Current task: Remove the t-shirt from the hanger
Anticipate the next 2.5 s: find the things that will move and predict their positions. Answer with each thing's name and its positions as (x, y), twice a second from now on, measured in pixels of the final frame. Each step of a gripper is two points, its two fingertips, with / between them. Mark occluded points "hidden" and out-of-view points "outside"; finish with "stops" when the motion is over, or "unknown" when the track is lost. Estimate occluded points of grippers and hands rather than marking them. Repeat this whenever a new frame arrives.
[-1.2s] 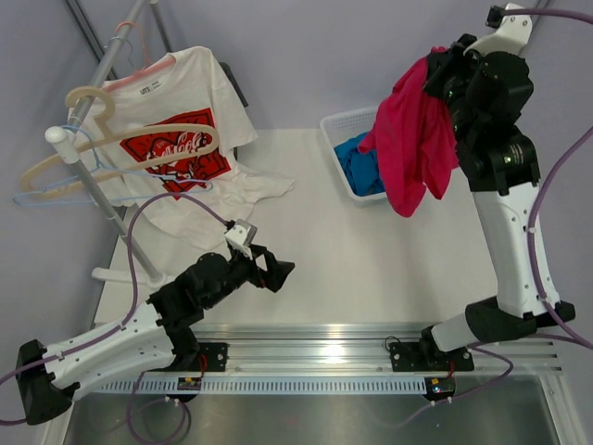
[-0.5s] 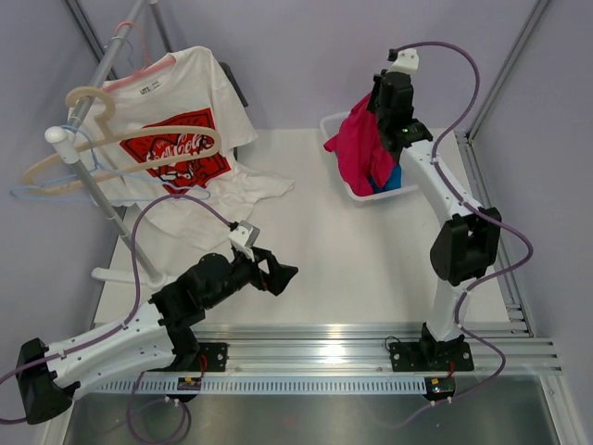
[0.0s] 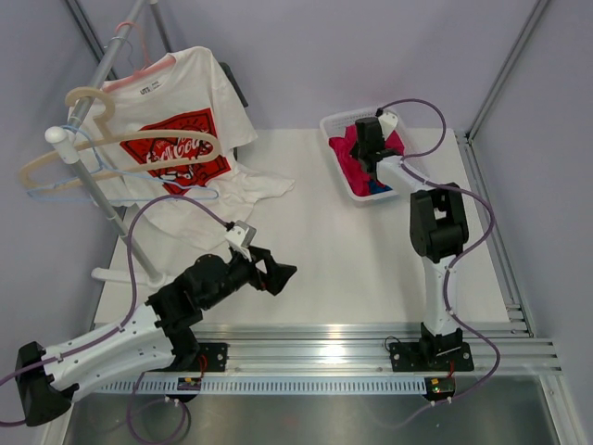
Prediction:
robot's right gripper: (361, 151)/(361, 151) (366, 160)/(369, 164) (369, 131)/(390, 147) (346, 115)/(365, 126) (346, 139)/(363, 151) (366, 127)/(394, 140)

